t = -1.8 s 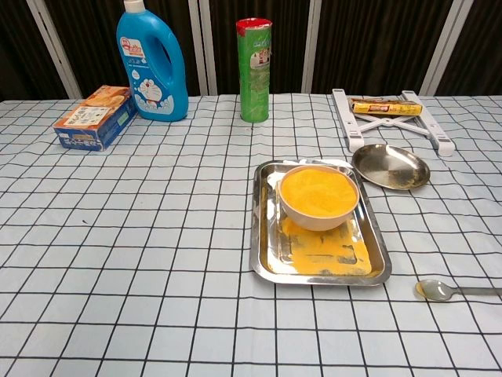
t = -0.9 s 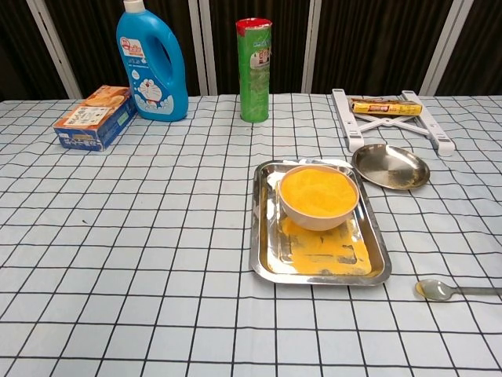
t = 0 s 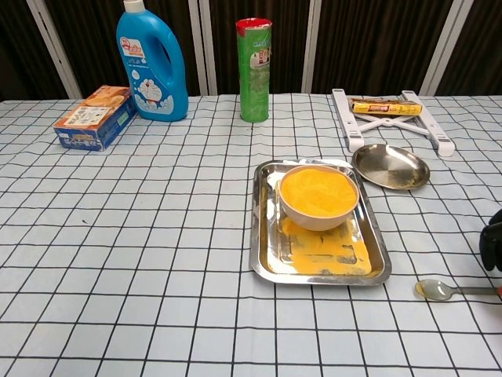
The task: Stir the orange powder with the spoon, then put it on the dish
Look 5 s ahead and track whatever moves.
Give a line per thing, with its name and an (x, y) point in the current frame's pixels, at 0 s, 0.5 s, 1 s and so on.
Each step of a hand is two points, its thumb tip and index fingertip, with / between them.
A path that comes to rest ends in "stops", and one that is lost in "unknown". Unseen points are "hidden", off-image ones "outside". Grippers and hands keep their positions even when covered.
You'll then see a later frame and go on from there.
clear plastic spoon: (460, 291) (460, 291) (460, 291) (460, 291) (462, 294) (462, 291) (442, 237) (390, 190) (348, 186) (337, 190) (341, 188)
right robot hand: (500, 292)/(489, 267) (496, 293)/(485, 272) (497, 299)/(487, 278) (493, 299)/(483, 279) (494, 300)/(490, 285) (494, 296)/(492, 284) (474, 244)/(472, 230) (421, 195)/(420, 182) (379, 189)/(378, 177) (369, 192)/(367, 180) (373, 188)/(363, 167)

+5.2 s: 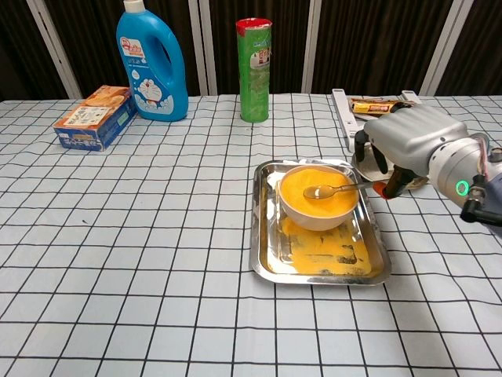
right robot hand: (376, 187)/(360, 159) (384, 195)/(363, 162) (397, 209)/(377, 180) (394, 211)/(379, 187) (378, 206)/(364, 182) (369, 200)/(356, 180) (369, 200)/(362, 187) (369, 200)/(362, 188) (368, 202)/(364, 191) (368, 196)/(365, 186) (370, 184)/(366, 173)

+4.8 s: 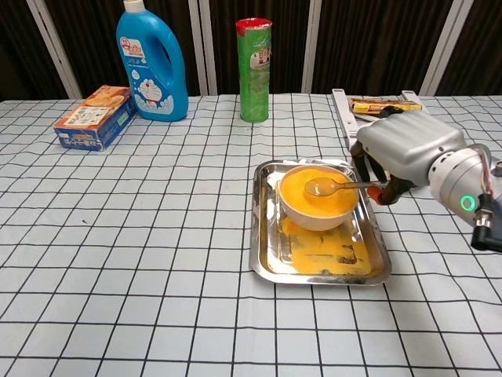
clear plastic spoon: (346, 185) (346, 172) (347, 162) (348, 162) (347, 167) (342, 175) (345, 164) (350, 168) (346, 178) (338, 184) (334, 176)
right robot hand: (369, 191)/(366, 180) (371, 173)/(366, 162) (373, 159)/(365, 149) (368, 161)/(360, 150) (361, 167)/(353, 156) (353, 173)/(344, 162) (355, 159)/(346, 149) (365, 164)/(355, 154) (354, 180)/(345, 169) (342, 188)/(334, 178) (338, 178)/(330, 168)

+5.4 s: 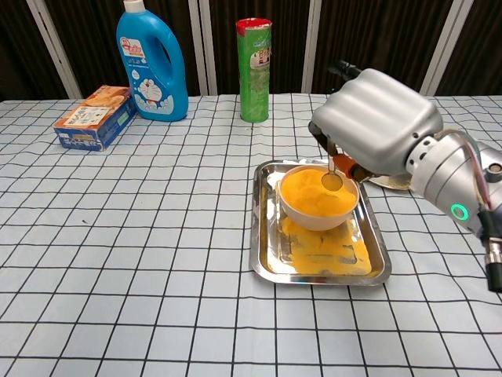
clear plastic spoon: (331, 163) (325, 177) (332, 180) (332, 174) (325, 177) (326, 189) (332, 178) (331, 163) (329, 159) (328, 171) (327, 170)
right robot hand: (335, 159)/(328, 149) (330, 176)/(324, 167) (338, 174)/(331, 164) (339, 166)/(332, 156) (332, 171)/(325, 161) (335, 182)/(328, 172) (344, 169)/(337, 159) (342, 155)/(336, 145) (340, 153)/(335, 143) (337, 168)/(332, 158) (334, 167)/(329, 157)

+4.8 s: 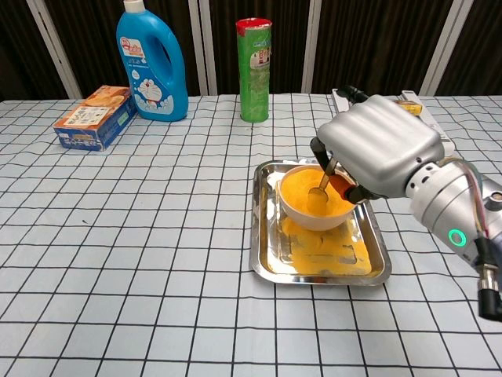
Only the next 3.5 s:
clear plastic spoon: (325, 179) (329, 156) (335, 158) (357, 147) (415, 129) (417, 148) (416, 168) (419, 174)
right robot hand: (331, 179)/(326, 169) (338, 150)/(332, 140) (342, 152)/(336, 142) (367, 140)/(363, 130) (427, 122)/(428, 112) (433, 143)/(436, 133) (440, 158)/(441, 126) (466, 157)/(465, 97)

